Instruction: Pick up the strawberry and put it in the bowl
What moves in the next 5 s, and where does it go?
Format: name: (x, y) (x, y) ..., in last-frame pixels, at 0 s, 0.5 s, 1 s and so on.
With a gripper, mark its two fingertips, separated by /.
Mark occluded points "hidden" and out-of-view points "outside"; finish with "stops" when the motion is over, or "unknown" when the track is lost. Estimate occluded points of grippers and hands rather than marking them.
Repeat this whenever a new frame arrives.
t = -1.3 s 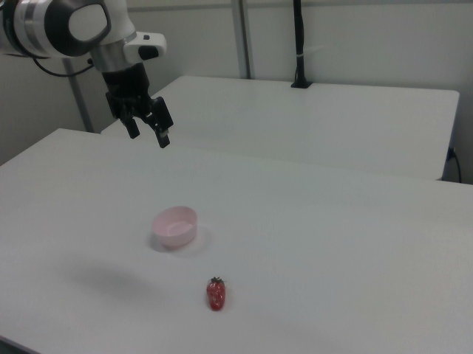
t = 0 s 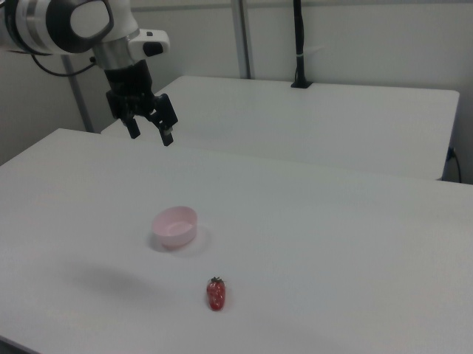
red strawberry: (216, 294) (216, 294) (216, 294) (216, 294) (216, 294) (204, 269) (188, 237) (172, 206) (174, 221) (175, 229) (175, 229)
gripper: (168, 144)/(138, 138) (183, 167)/(142, 169) (222, 232)/(181, 231) (233, 289)/(193, 288) (232, 302)/(204, 302) (209, 269)/(193, 267) (176, 220)/(162, 218) (182, 214)/(171, 210) (183, 205)/(158, 196) (162, 155)/(137, 143) (164, 144)/(133, 136)

